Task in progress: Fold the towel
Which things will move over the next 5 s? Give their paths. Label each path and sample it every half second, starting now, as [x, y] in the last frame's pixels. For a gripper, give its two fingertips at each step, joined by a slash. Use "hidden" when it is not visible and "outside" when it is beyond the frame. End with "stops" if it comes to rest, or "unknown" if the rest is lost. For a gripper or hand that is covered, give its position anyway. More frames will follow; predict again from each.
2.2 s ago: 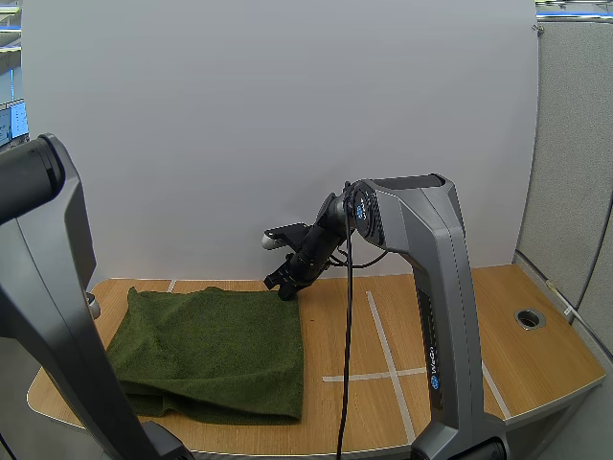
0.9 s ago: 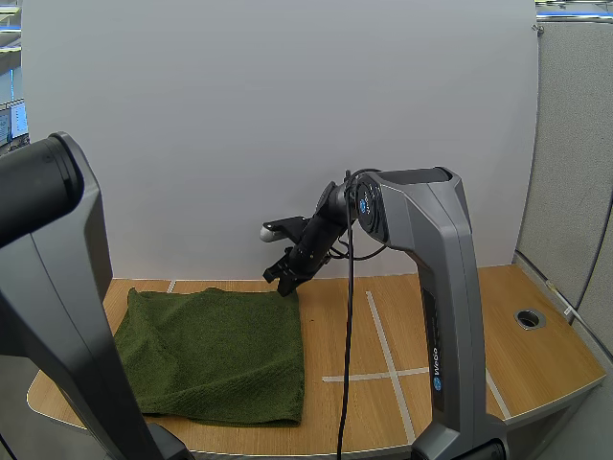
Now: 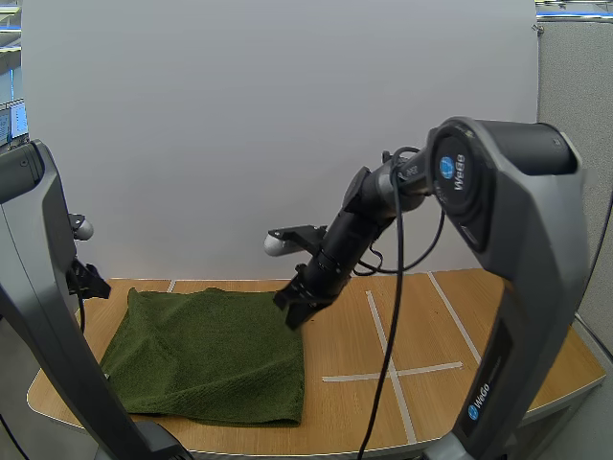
robot's left gripper: [93, 286]/[114, 291] [91, 273]/[111, 277] [94, 284]/[114, 286] [115, 277]/[134, 279] [113, 280]/[132, 281] [126, 281]/[145, 281] [124, 283]/[141, 285] [131, 292]/[147, 293] [138, 288]/[146, 289] [146, 272]/[146, 272] [146, 281]/[147, 281]
robot's right gripper: [294, 336]/[294, 336] [283, 376]/[283, 376] [283, 386]/[283, 386] [292, 404]/[292, 404] stops

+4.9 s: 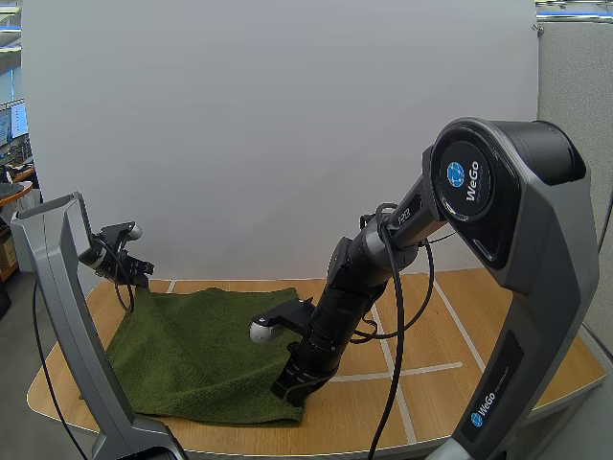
robot's left gripper: [147, 280]/[147, 280] [138, 283]/[155, 282] [121, 293]/[138, 292] [130, 313]/[145, 312] [131, 312]/[145, 311] [128, 308]/[143, 306] [132, 311]/[147, 310] [139, 311]/[154, 310] [144, 311]/[148, 311] [135, 300]/[139, 300] [129, 302]/[147, 302]

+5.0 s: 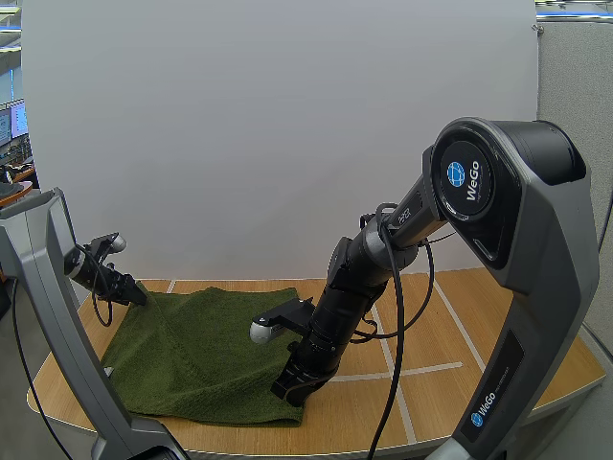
green towel: [202, 355] [202, 355] [202, 355] [203, 355] [203, 355] [198, 353] [194, 352] [193, 352] [192, 352] [191, 352] [187, 355]
robot's left gripper: [129, 302]/[147, 302] [144, 300]/[161, 301] [133, 308]/[150, 310] [137, 311]/[154, 312] [141, 309]/[156, 309] [142, 309]/[143, 309] [129, 306]/[129, 306] [129, 306]/[129, 306] [129, 306]/[129, 306] [129, 306]/[129, 306] [121, 317]/[121, 317]
robot's right gripper: [292, 405]/[292, 405] [292, 406]/[292, 406] [292, 407]/[292, 407] [292, 407]/[292, 407] [292, 407]/[292, 407] [292, 407]/[292, 407] [292, 407]/[292, 407] [274, 377]/[274, 377] [277, 399]/[277, 399] [283, 404]/[283, 404] [283, 404]/[283, 404]

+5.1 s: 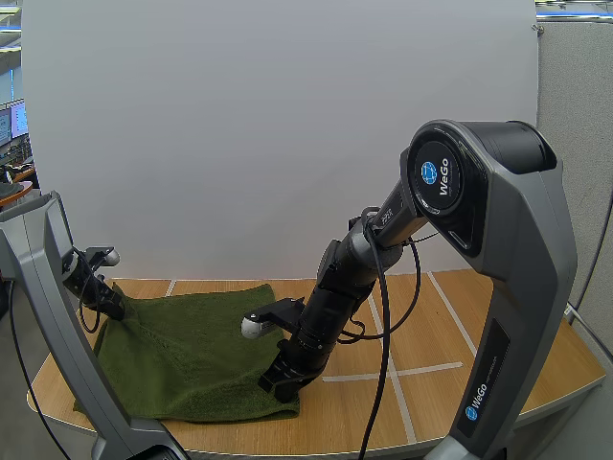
robot's left gripper: [119, 317]/[119, 317] [106, 312]/[106, 312] [103, 305]/[118, 308] [103, 304]/[119, 306] [102, 308]/[113, 310] [105, 308]/[110, 309] [99, 313]/[117, 314] [104, 316]/[121, 317] [103, 311]/[119, 313] [105, 318]/[105, 318] [90, 324]/[90, 324]
robot's right gripper: [283, 404]/[283, 404] [283, 404]/[283, 404] [282, 404]/[282, 404] [279, 380]/[279, 380] [282, 403]/[282, 403] stops

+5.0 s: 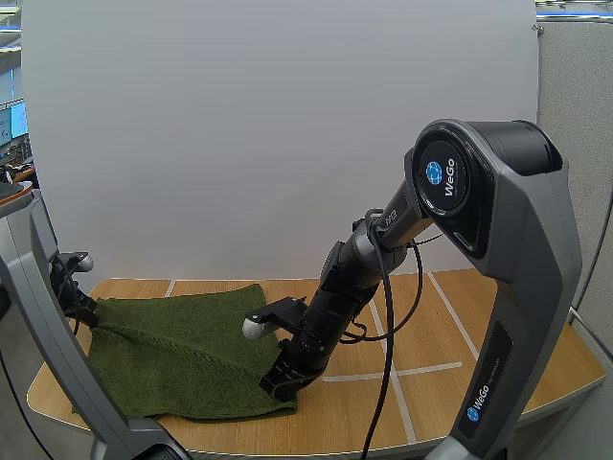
green towel: [180, 356] [180, 356] [180, 356] [180, 356] [180, 356] [180, 356] [180, 356] [180, 356] [190, 354] [231, 346] [249, 346]
robot's left gripper: [90, 324]/[90, 324] [90, 329]/[99, 330] [87, 327]/[102, 329] [65, 281]/[88, 286] [40, 261]/[65, 267] [40, 256]/[65, 260] [53, 257]/[53, 257] [53, 257]/[53, 257] [53, 257]/[53, 257] stops
robot's right gripper: [280, 403]/[280, 403] [280, 403]/[280, 403] [264, 346]/[264, 346] [254, 294]/[260, 291] [249, 294]/[267, 288] [245, 288]/[268, 280] [251, 294]/[271, 286] [244, 296]/[261, 291] [260, 293]/[261, 292] [302, 280]/[303, 279] [335, 294]/[336, 293]

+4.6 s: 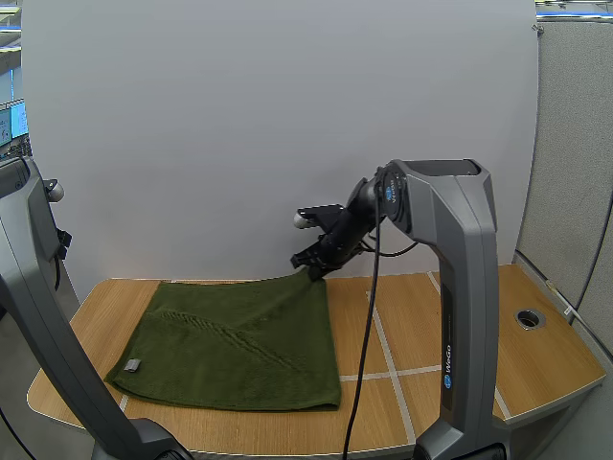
green towel: [240, 344] [251, 347] [280, 340] [283, 340] stops
robot's left gripper: [55, 254]/[55, 254] [55, 253]/[55, 253] [55, 253]/[55, 253] [55, 253]/[55, 253] [83, 288]/[83, 288] [119, 313]/[119, 313] [141, 349]/[143, 350] [143, 357]/[162, 366] [161, 357]/[180, 363] [161, 360]/[179, 365] [170, 370]/[180, 372]
robot's right gripper: [313, 277]/[313, 277] [338, 294]/[339, 293] [369, 291]/[369, 291] [368, 292]/[374, 290] [345, 238]/[368, 235] [357, 211]/[358, 210] [359, 200]/[359, 200] [361, 183]/[361, 183] stops

